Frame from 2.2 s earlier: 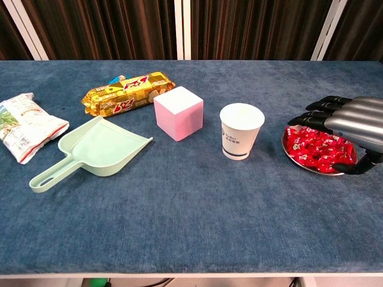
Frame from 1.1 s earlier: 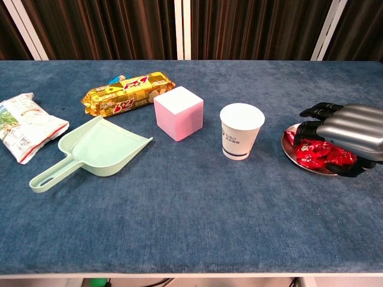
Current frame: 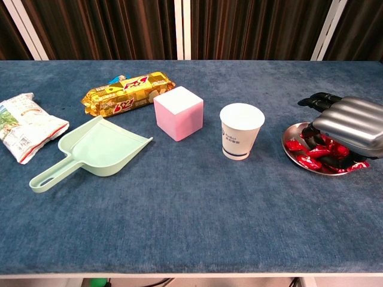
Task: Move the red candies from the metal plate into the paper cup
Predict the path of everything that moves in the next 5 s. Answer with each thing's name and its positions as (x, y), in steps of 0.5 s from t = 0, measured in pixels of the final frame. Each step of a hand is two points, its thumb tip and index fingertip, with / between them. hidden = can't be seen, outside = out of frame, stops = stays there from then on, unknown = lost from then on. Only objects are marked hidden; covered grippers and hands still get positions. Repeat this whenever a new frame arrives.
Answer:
red wrapped candy: (318, 152) (320, 130) (298, 105) (257, 101) (246, 108) hidden hidden hidden hidden hidden hidden
red wrapped candy: (355, 164) (353, 163) (353, 163) (353, 163) (353, 163) (353, 163) (353, 163) (353, 163) (350, 161) (346, 158) (347, 156)
red wrapped candy: (329, 149) (329, 151) (329, 151) (329, 151) (329, 151) (329, 151) (329, 151) (329, 151) (327, 151) (321, 150) (319, 151)
robot hand: (320, 158)/(315, 148) (319, 136)/(316, 126) (296, 112)/(294, 102) (255, 109)/(252, 99) (245, 115)/(241, 105) (260, 109)/(244, 94) (316, 120)/(286, 89) (376, 155)/(342, 111) (365, 167)/(331, 130) (351, 165)/(319, 139) (344, 164)/(318, 144)

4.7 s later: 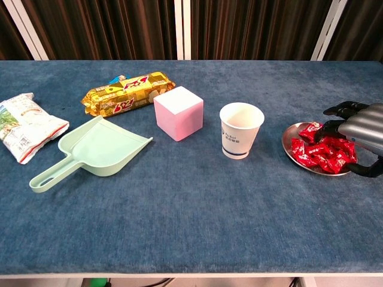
red wrapped candy: (335, 162) (334, 161) (333, 157) (328, 149) (331, 131) (286, 109) (250, 98) (245, 113) (241, 130) stops
red wrapped candy: (338, 145) (341, 148) (350, 154) (355, 156) (357, 157) stops
red wrapped candy: (345, 157) (348, 155) (359, 162) (362, 165) (363, 169) stops
robot hand: (347, 165)/(316, 142) (343, 163)/(320, 145) (338, 160)/(327, 148) (333, 153)/(325, 143) (336, 135)/(330, 126) (291, 112)/(284, 103) (255, 100)/(249, 91) (261, 105)/(247, 82) (312, 119)/(289, 75) (366, 157)/(352, 142) (365, 159)/(359, 150)

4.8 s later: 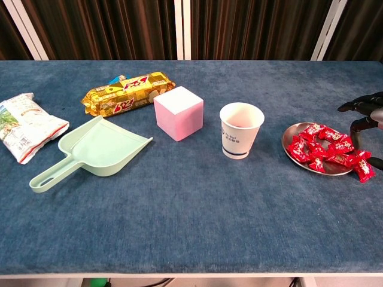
red wrapped candy: (358, 157) (357, 158) (347, 141) (297, 118) (250, 100) hidden hidden hidden hidden hidden hidden
red wrapped candy: (364, 170) (365, 171) (364, 164) (364, 162) (364, 162) (364, 162) (364, 162) (364, 162) (364, 162) (365, 163) (367, 169)
robot hand: (367, 160)/(358, 149) (361, 159)/(360, 152) (352, 138)/(353, 132) (302, 112)/(303, 107) (258, 91)/(254, 83) (295, 100)/(273, 75) (382, 149)/(370, 121) (382, 172)/(376, 143) (382, 178)/(368, 149) (379, 177)/(362, 150) (376, 181)/(357, 157)

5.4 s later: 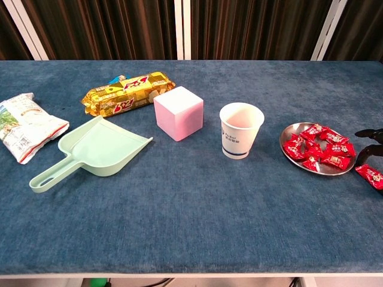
red wrapped candy: (371, 176) (373, 178) (372, 179) (368, 178) (364, 170) (337, 123) (286, 80) (249, 114) (242, 124) stops
robot hand: (378, 189)/(357, 167) (378, 189)/(364, 170) (377, 183)/(368, 171) (375, 178)/(370, 171) (372, 170)/(370, 164) (346, 123)/(345, 116) (296, 78)/(294, 70) (260, 105)/(251, 95) (286, 120)/(264, 80) (327, 142)/(302, 115) (323, 160)/(306, 141)

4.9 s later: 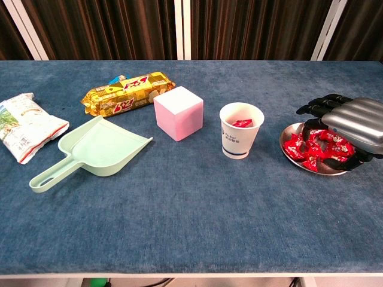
red wrapped candy: (315, 150) (319, 150) (327, 149) (326, 145) (298, 115) (245, 102) (244, 124) stops
robot hand: (324, 161)/(305, 141) (318, 158)/(308, 145) (321, 155)/(318, 149) (320, 150)/(321, 146) (296, 123)/(296, 118) (241, 110)/(242, 106) (247, 126)/(217, 93) (304, 120)/(276, 80) (303, 148)/(285, 128) (303, 148)/(294, 139) (305, 147)/(303, 141)

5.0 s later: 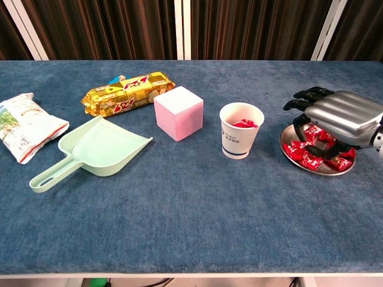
red wrapped candy: (300, 147) (293, 122) (263, 105) (242, 117) stops
red wrapped candy: (311, 161) (311, 162) (311, 162) (311, 162) (311, 162) (311, 162) (310, 163) (315, 158) (304, 109) (263, 100) (239, 115)
robot hand: (305, 147)/(303, 141) (298, 122)/(297, 115) (270, 102)/(264, 93) (272, 121)/(258, 106) (321, 146)/(302, 127) (325, 163)/(310, 149) (318, 164)/(306, 155) (318, 162)/(315, 152) (306, 116)/(308, 105) (266, 106)/(266, 95) (258, 109)/(243, 71)

